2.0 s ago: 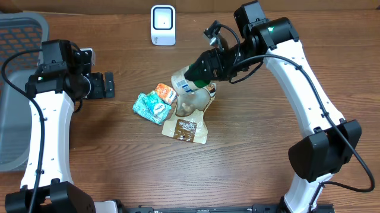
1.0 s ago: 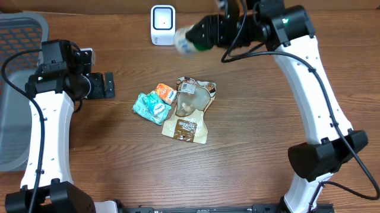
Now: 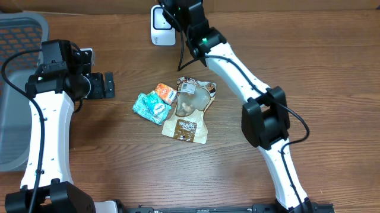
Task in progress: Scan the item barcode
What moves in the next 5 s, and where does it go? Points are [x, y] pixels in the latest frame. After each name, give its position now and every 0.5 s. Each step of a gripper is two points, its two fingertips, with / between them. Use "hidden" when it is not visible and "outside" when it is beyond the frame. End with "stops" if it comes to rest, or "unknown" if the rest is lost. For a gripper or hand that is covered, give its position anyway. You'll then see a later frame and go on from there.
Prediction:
jar with green lid: hidden [167, 1] [165, 5] [180, 17] [196, 30] [242, 80] [270, 102] [274, 103] [252, 85] [225, 70] [223, 69]
robot's right gripper: [168, 4]/outside [162, 12]/outside [162, 13]/outside [163, 14]/[171, 0] [186, 32]/[202, 21] [241, 80]/[259, 79] [269, 95]/[285, 101] [266, 101]/[283, 106] [244, 74]/[269, 83] [215, 81]/[239, 88] [216, 52]/[243, 48]

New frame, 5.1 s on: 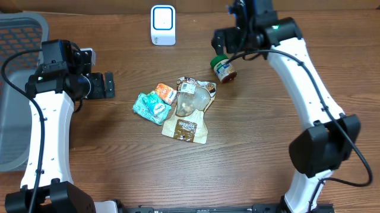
jar with green lid: [223, 69] [221, 71] [223, 70] [222, 70] [226, 70] [285, 59] [281, 71] hidden hidden hidden [293, 86]
robot's right gripper: [213, 44]/[240, 36] [208, 59]/[230, 48] [207, 64]/[226, 55] [209, 64]/[223, 57] [216, 59]/[231, 53] [280, 43]/[298, 46] [287, 42]/[305, 46] [283, 56]/[301, 60] [299, 50]/[315, 56] [294, 61]/[310, 66] [290, 66]/[311, 72]

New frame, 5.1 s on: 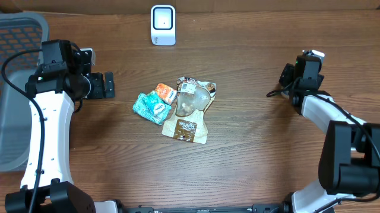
beige and brown snack pouch: [190, 111] [190, 111] [190, 111] [190, 111] [186, 111] [182, 111] [186, 103] [194, 92] [198, 87] [198, 87] [202, 81]
small orange packet: [166, 93] [166, 93] [166, 93] [166, 93] [163, 93] [156, 93] stops
robot's right gripper: [290, 67]/[311, 74] [278, 62]/[299, 67] [218, 87]/[241, 91] [198, 101]/[219, 107] [190, 107]/[205, 114] [186, 112]/[190, 113] [192, 106]/[192, 106] [201, 95]/[201, 95] [206, 92]/[206, 92] [206, 93]/[206, 93] [206, 88]/[206, 88]

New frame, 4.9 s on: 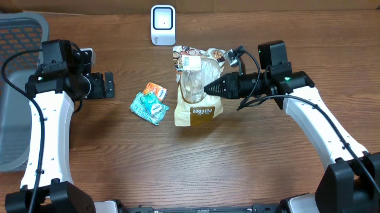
beige and brown snack pouch: [199, 86] [214, 62] [203, 40] [191, 19] [185, 7] [187, 9] [221, 29] [255, 48] [289, 72] [278, 95] [269, 98]
robot's right gripper: [206, 90]/[206, 90] [219, 69]/[219, 69] [206, 4]/[206, 4] [190, 1]/[190, 1] [184, 15]/[184, 15] [188, 15]/[188, 15] [189, 26]/[189, 26] [235, 37]/[235, 37] [288, 68]/[288, 68] [280, 89]/[284, 89] [277, 75]/[297, 78]

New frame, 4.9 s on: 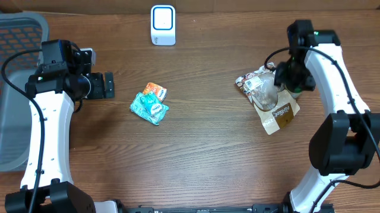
small teal tissue pack: [152, 104] [152, 104] [152, 104] [152, 104] [152, 104] [160, 96] [173, 78] [190, 66] [201, 66] [199, 57] [196, 21]
robot's right gripper: [280, 84]/[300, 86] [233, 62]/[251, 66] [169, 89]/[182, 87] [157, 102]/[165, 100] [155, 105]/[162, 104] [162, 107]/[162, 107] [180, 76]/[180, 76] [207, 70]/[207, 70] [206, 72]/[206, 72] [212, 82]/[212, 82] [220, 29]/[220, 29]

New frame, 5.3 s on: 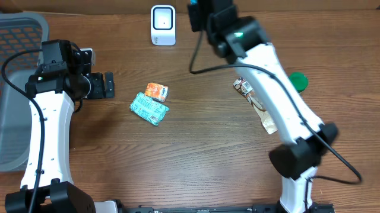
small teal tissue pack: [194, 0] [182, 6] [171, 11] [164, 15] hidden [221, 49] [242, 94] [257, 115] [258, 124] stops
robot's right gripper: [203, 3]/[203, 3] [181, 3]/[181, 3] [170, 19]/[170, 19] [170, 20]/[170, 20] [180, 14]/[180, 14] [232, 60]/[232, 60] [248, 98]/[248, 98] [263, 111]/[267, 111] [261, 111]/[271, 112] [260, 92]/[274, 94] [248, 81]/[264, 84]

